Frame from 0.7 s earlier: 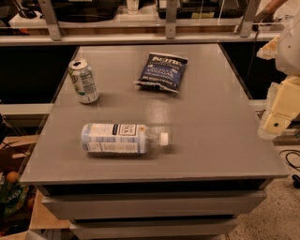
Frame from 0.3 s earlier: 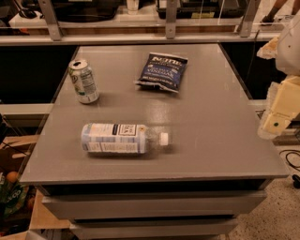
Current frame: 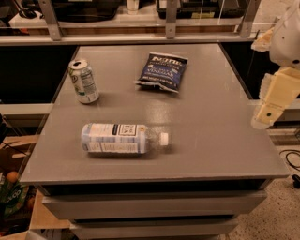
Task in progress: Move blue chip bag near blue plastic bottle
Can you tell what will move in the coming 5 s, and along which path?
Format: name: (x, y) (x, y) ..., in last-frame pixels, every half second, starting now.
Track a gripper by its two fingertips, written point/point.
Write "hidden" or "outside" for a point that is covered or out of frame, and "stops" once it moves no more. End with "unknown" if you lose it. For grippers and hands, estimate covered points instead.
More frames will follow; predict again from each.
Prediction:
robot gripper with yellow fingers: (258, 126)/(253, 47) (239, 105)/(236, 34) (224, 95)/(224, 28) (210, 89)/(215, 27) (196, 83)/(205, 25) (180, 77)/(194, 24) (165, 75)/(184, 30) (156, 79)/(178, 39) (150, 83)/(172, 47) (146, 84)/(167, 50) (144, 83)/(163, 53)

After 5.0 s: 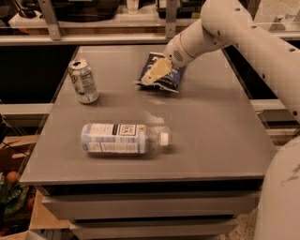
blue chip bag: (162, 72) (162, 72) (160, 68) (157, 62) (154, 56) (147, 65) (141, 74) (138, 83) (141, 90) (144, 95) (144, 97)
robot gripper with yellow fingers: (144, 83)/(163, 53) (147, 79)/(156, 62) (148, 72)/(152, 60) (148, 63)/(150, 54) (148, 54)/(147, 48) (143, 63)/(142, 56) (139, 71)/(136, 63) (137, 79)/(133, 71) (141, 86)/(137, 78) (144, 92)/(140, 83) (145, 94)/(140, 85)

